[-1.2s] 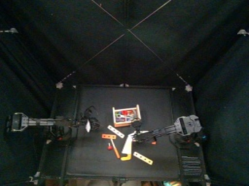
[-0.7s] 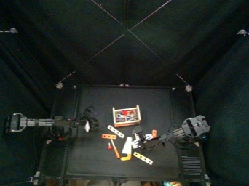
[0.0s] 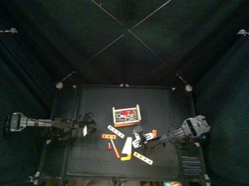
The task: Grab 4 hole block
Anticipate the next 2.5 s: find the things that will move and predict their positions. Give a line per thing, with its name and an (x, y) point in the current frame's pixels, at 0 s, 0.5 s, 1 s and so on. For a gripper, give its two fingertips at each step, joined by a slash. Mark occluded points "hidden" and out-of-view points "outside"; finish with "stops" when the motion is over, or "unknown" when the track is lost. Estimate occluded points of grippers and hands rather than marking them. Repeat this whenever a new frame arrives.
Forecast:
robot's right gripper: (136, 140)/(143, 136) (127, 139)/(134, 135) (120, 137)/(127, 132) (119, 137)/(125, 131) (119, 137)/(125, 132) (119, 138)/(124, 134)

